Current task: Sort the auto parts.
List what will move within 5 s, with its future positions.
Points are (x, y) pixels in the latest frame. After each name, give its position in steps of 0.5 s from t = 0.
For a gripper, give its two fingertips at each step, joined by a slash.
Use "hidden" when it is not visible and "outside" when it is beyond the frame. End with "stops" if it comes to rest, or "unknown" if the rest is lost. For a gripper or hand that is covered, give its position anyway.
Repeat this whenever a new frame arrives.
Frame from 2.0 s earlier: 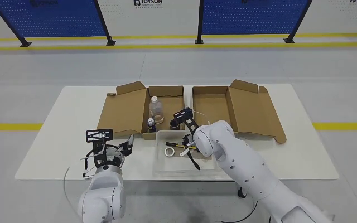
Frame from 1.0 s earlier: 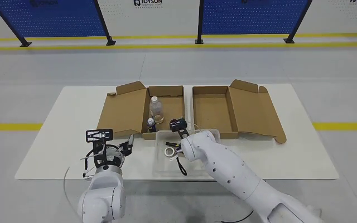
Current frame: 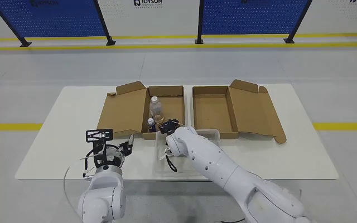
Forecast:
white tape roll: (170, 152) hidden hidden hidden hidden (173, 141) (179, 142) (194, 124) (218, 105) hidden hidden
robot's right gripper: (174, 149)/(186, 143) (172, 150)/(182, 145) (172, 152)/(182, 147) (177, 148)/(177, 148) (173, 142)/(173, 141) (181, 140)/(182, 140) (183, 142)/(183, 142) (198, 121)/(199, 121) (225, 108)/(226, 109) (229, 122)/(229, 122) (224, 125)/(232, 127)

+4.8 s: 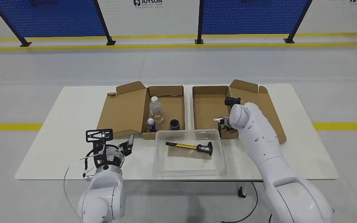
black and yellow caliper: (192, 147) (192, 147) (192, 147) (192, 147) (192, 147) (192, 147) (192, 147) (189, 149) (187, 151) (186, 151) (184, 153)
robot's right gripper: (227, 126)/(228, 126) (222, 117)/(232, 120) (203, 113)/(219, 111) (184, 151)/(209, 132) (189, 162)/(212, 143) (190, 161)/(210, 142) (189, 160)/(207, 143) (189, 161)/(202, 148) (186, 161)/(198, 148) (191, 159)/(201, 149) (188, 161)/(196, 153)

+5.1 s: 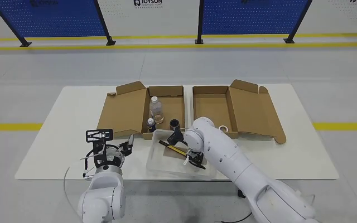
black and yellow caliper: (184, 153) (183, 153) (182, 152) (180, 149) (178, 143) (176, 136) (175, 130) (181, 119) (206, 101) (211, 104) (210, 112)
robot's right gripper: (189, 161)/(197, 152) (187, 160)/(196, 152) (188, 159)/(194, 154) (184, 157)/(190, 152) (182, 157)/(188, 152) (180, 147)/(186, 144) (178, 139)/(184, 137) (181, 132)/(187, 131) (205, 106)/(212, 107) (221, 110)/(228, 112) (210, 115)/(217, 116)

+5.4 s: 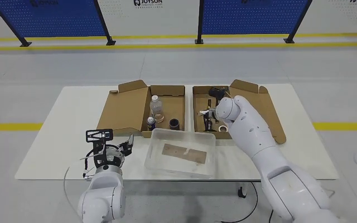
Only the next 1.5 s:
robot's right gripper: (200, 113)/(220, 119) (195, 93)/(218, 103) (221, 106)/(238, 117) (234, 114)/(251, 126)

